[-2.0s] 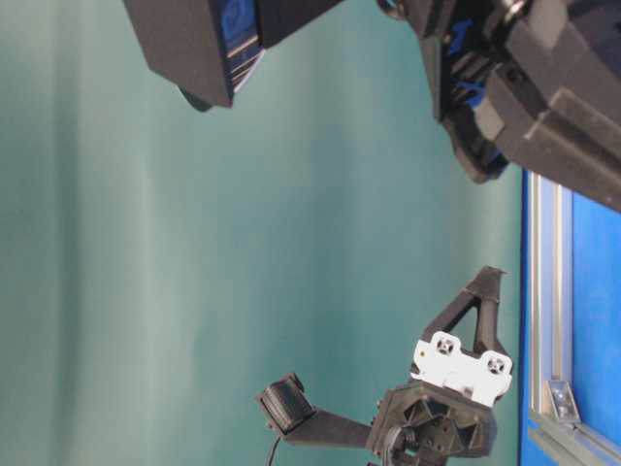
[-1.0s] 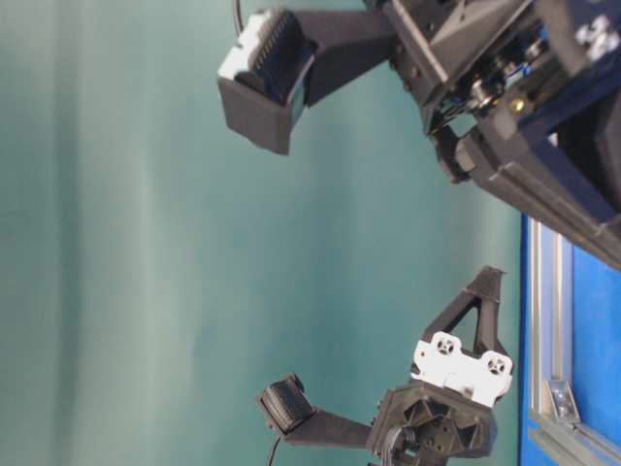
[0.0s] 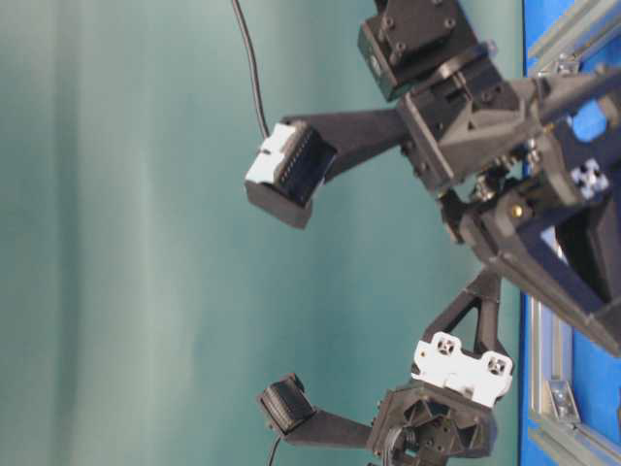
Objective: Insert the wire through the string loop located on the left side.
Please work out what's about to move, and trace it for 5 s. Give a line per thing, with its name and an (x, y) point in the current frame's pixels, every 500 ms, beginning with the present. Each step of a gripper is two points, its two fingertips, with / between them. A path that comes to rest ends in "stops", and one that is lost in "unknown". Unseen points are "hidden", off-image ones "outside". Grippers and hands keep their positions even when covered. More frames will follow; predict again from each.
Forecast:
left gripper: (499, 270)/(489, 267) (499, 270)/(489, 267) (499, 270)/(489, 267) (499, 270)/(489, 267) (499, 270)/(489, 267) (499, 270)/(489, 267) (499, 270)/(489, 267) (499, 298)/(489, 295) (500, 345)/(490, 342) (501, 392)/(491, 388) (516, 437)/(505, 433)

